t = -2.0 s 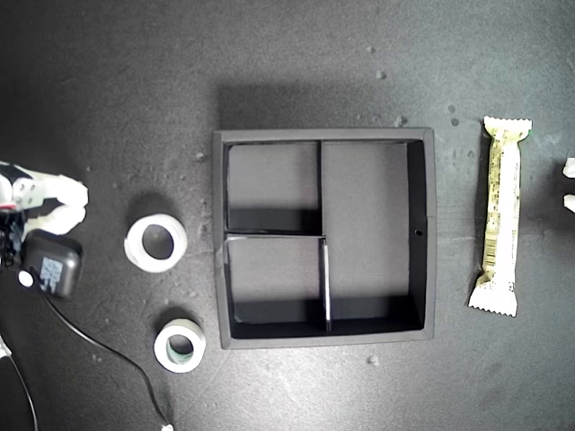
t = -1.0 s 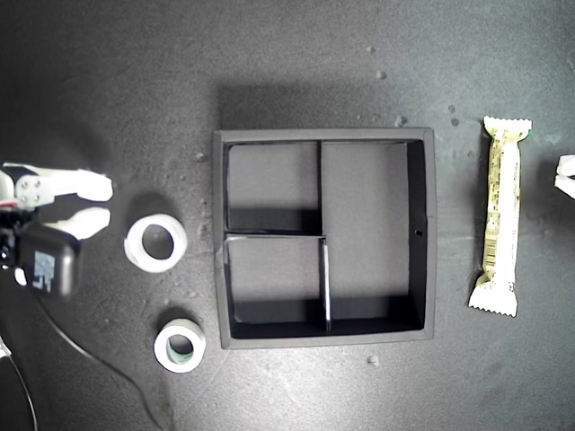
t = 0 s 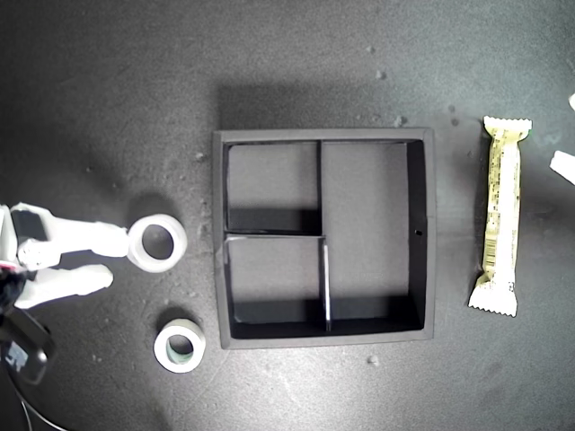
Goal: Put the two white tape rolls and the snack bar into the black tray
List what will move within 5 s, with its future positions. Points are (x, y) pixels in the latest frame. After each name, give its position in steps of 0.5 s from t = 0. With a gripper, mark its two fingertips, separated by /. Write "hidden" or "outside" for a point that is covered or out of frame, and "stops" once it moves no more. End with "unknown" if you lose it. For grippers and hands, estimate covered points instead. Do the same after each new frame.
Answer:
wide white tape roll: (155, 243) (155, 243) (155, 243) (158, 237) (147, 227) (164, 216) (223, 208) (248, 206) (270, 202) stops
yellow wrapped snack bar: (501, 215) (501, 215) (501, 215) (501, 215) (502, 215) (509, 228) (507, 255) (446, 276) (391, 292) (375, 273) (359, 254)
robot's left gripper: (118, 273)/(126, 256) (113, 266)/(123, 248) (139, 279)/(152, 262) (142, 260)/(154, 243) (143, 241)/(144, 239) (131, 231)/(132, 229) (238, 228)/(241, 226) (264, 227)/(266, 226) (247, 234)/(262, 220) (220, 217)/(242, 195) (117, 347)/(133, 329)
robot's right gripper: (555, 157)/(567, 116) (508, 193)/(492, 153) (532, 244)/(509, 212) (535, 250)/(504, 221) (531, 226)/(500, 203) (518, 222)/(509, 215) (512, 270)/(502, 265) (398, 291)/(387, 289) (395, 292)/(370, 290) (436, 281)/(394, 274) outside

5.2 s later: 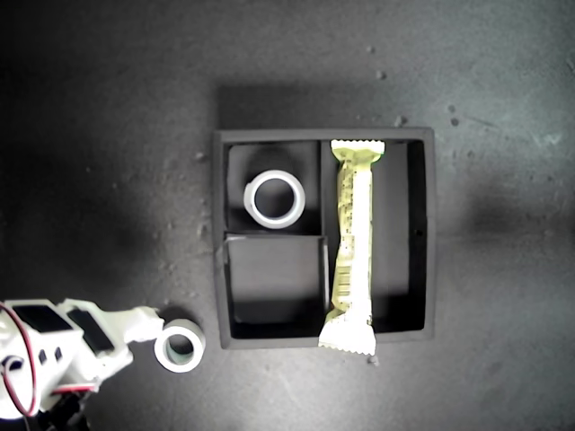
small white tape roll: (180, 346) (180, 346) (179, 344) (178, 339) (191, 343) (245, 314) (279, 299) (274, 300) (268, 297) stops
robot's left gripper: (136, 350)/(150, 333) (162, 383)/(176, 368) (164, 380)/(178, 366) (172, 354)/(180, 344) (162, 357)/(164, 354) (252, 318)/(255, 316) (257, 312)/(269, 301) (248, 333)/(270, 315) (181, 289)/(198, 271) (87, 213)/(87, 213) (94, 205)/(94, 205)
robot's right gripper: outside outside outside (570, 210)/(570, 210) (571, 202)/(571, 197) stops

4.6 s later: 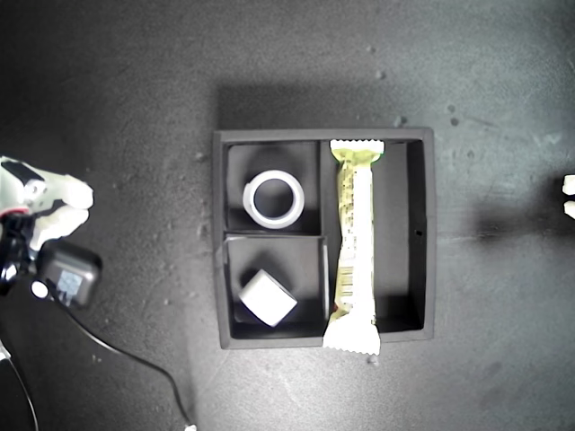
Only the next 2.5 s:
robot's left gripper: (89, 209)/(89, 209) (93, 206)/(93, 206) (75, 202)/(75, 201) stops

